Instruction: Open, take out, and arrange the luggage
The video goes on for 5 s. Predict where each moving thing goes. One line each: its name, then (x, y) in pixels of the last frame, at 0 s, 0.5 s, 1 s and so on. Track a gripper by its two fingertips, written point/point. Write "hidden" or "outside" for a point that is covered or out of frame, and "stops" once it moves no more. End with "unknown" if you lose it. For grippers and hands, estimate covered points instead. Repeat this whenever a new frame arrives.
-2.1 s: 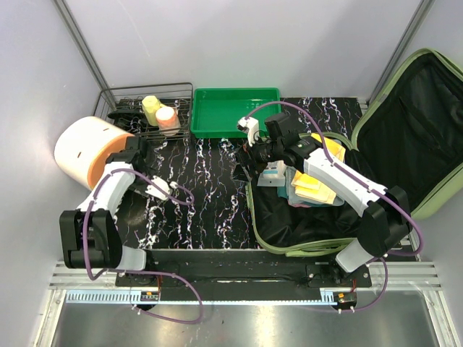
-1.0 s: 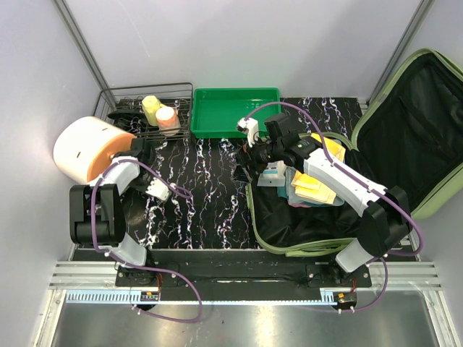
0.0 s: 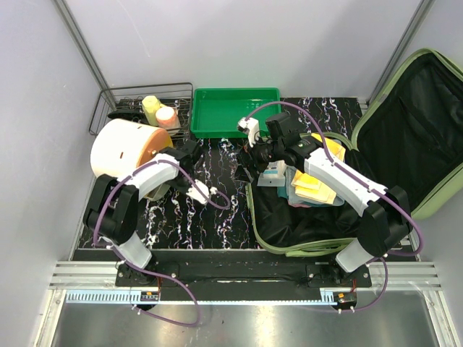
grey-green drawer: (157, 177) (166, 176) (173, 177) stops
teal tube: hidden hidden hidden hidden (263, 165) (264, 165) (261, 162) (246, 151) (228, 144) (216, 150) (204, 154)
robot's left gripper: (176, 180)/(173, 184) (187, 181)/(185, 185) (204, 174)/(194, 195) (202, 165)/(199, 192) (185, 141)/(196, 169) (173, 144)/(189, 170) (174, 144)/(191, 168) (182, 144)/(202, 161) (217, 142)/(229, 157) (224, 141)/(228, 145) (209, 150)/(214, 155)
robot's right gripper: (234, 178)/(245, 163) (234, 177)/(246, 162) (241, 173)/(253, 159) (259, 168)/(266, 157) (261, 170)/(265, 163) (259, 172)/(265, 162) (261, 169)/(265, 163) (242, 140)/(247, 135) (225, 127)/(227, 124) (218, 134)/(220, 130) (224, 129)/(234, 116)

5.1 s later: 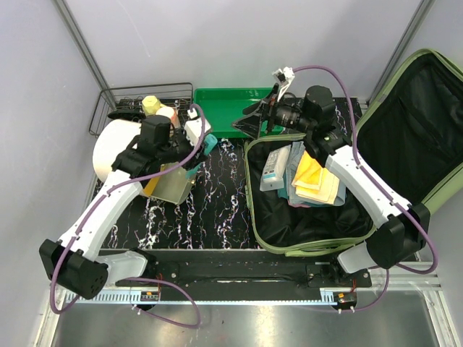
grey-green drawer: (174, 177) (174, 177) (174, 177) (174, 177) (169, 177) (155, 176) hidden (149, 174) (149, 174) (149, 174) hidden
teal tube: (201, 155) (186, 165) (174, 174) (174, 174) (174, 175) hidden hidden hidden hidden hidden hidden
robot's left gripper: (202, 150)/(207, 156) (188, 153)/(192, 160) (176, 157)/(186, 171) (196, 160)/(200, 166) (193, 177)/(194, 180) (169, 168)/(170, 173) (182, 162)/(179, 177) (167, 166)/(162, 180) (162, 162)/(158, 172) (165, 164)/(163, 168) (188, 167)/(187, 168)
robot's right gripper: (231, 123)/(243, 111) (234, 129)/(245, 117) (235, 134)/(246, 121) (235, 135)/(246, 122) (239, 134)/(251, 120) (240, 134)/(252, 121) (240, 134)/(252, 121) (240, 135)/(252, 122) (241, 138)/(252, 125) (243, 140)/(254, 126) (243, 142)/(254, 128)

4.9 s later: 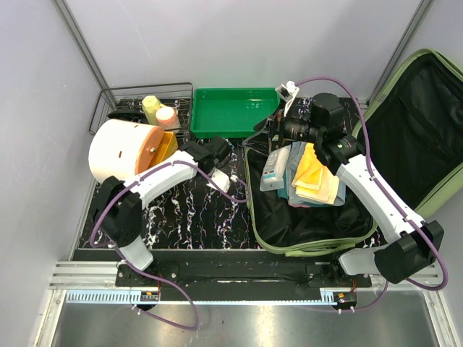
white packet with blue label: (275, 168) (275, 168) (275, 168) (275, 168) (275, 168) (275, 168) (274, 169) (271, 166) (254, 139) (236, 125) (215, 131)
robot's left gripper: (186, 166)/(185, 167) (178, 161)/(173, 175) (169, 162)/(167, 169) (176, 164)/(174, 169) (191, 157)/(185, 173) (196, 129)/(200, 154) (171, 116)/(193, 136) (157, 126)/(183, 140) (178, 131)/(200, 142) (207, 132)/(213, 135) (215, 132)/(216, 132)
robot's right gripper: (243, 142)/(254, 128) (244, 144)/(255, 129) (244, 144)/(255, 129) (244, 145)/(255, 130) (245, 145)/(256, 130) (273, 131)/(293, 124) (270, 156)/(286, 155) (275, 170)/(277, 170) (257, 135)/(257, 135) (243, 128)/(243, 128) (235, 134)/(235, 134)

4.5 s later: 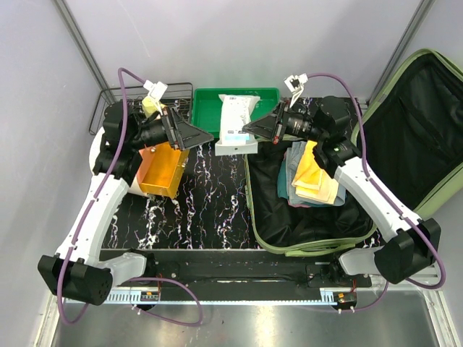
yellow drawer: (163, 165) (163, 165) (163, 165) (163, 165) (163, 165) (163, 165) (163, 165) (163, 164) (163, 164) (163, 164) (154, 161)
white packet with blue label: (237, 124) (216, 131) (195, 137) (184, 142) (179, 146) (173, 152) (169, 157) (166, 161) (165, 163) (165, 163) hidden
robot's left gripper: (207, 132)/(213, 135) (215, 132)/(216, 132) (201, 130)/(201, 130) (159, 158)/(159, 158) (158, 155)/(158, 155) (165, 156)/(165, 156) (165, 162)/(165, 162) (155, 153)/(168, 165) (173, 147)/(184, 156) (188, 164)/(191, 168) (163, 157)/(169, 162)
robot's right gripper: (244, 127)/(244, 127) (235, 134)/(235, 134) (238, 134)/(248, 126) (245, 136)/(260, 129) stops

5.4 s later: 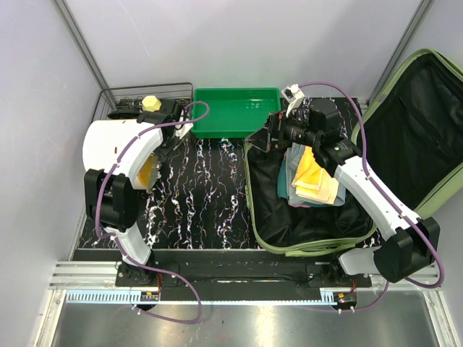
yellow cloth: (318, 170) (318, 170) (318, 170) (318, 170) (318, 170) (318, 170) (317, 166) (313, 159) (304, 162) (298, 163) (293, 160)
robot's left gripper: (150, 152)/(158, 159) (142, 150)/(150, 157) (159, 143)/(174, 159) (190, 117)/(208, 136) (218, 111)/(232, 128) (223, 126)/(234, 142) (224, 125)/(234, 141) (248, 145)/(254, 166) (281, 141)/(283, 168) (299, 158)/(296, 180) (289, 158)/(289, 159)
robot's right gripper: (246, 139)/(261, 132) (249, 138)/(264, 132) (253, 142)/(268, 134) (279, 163)/(296, 148) (301, 192)/(314, 173) (308, 202)/(316, 180) (313, 184)/(315, 180) (309, 167)/(309, 167) (302, 165)/(302, 165) (297, 166)/(297, 166) (291, 178)/(303, 153)

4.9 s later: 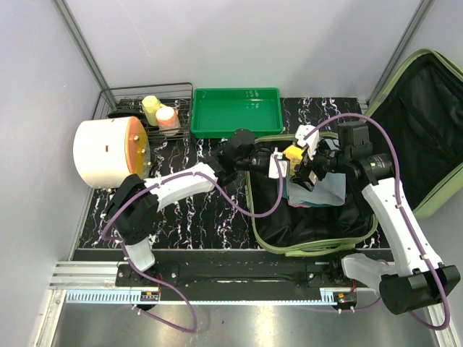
yellow cloth: (294, 160) (288, 160) (285, 162) (283, 165) (281, 169) (275, 161) (255, 103) (248, 96) (246, 103) (243, 109) (242, 113)
robot's left gripper: (295, 164)/(295, 164) (283, 153)/(284, 154) (282, 157)/(282, 158) (275, 153)/(273, 173) (280, 153)/(276, 173) (280, 150)/(280, 151) (247, 86)/(248, 87) (245, 79)/(246, 79) (252, 94)/(253, 94) (219, 104)/(231, 98) (217, 98)/(236, 101)
robot's right gripper: (291, 179)/(302, 156) (289, 184)/(302, 160) (283, 168)/(294, 149) (283, 159)/(283, 159) (282, 160)/(282, 159) (277, 169)/(286, 146) (284, 157)/(302, 136) (288, 153)/(308, 134) (288, 152)/(308, 134) stops

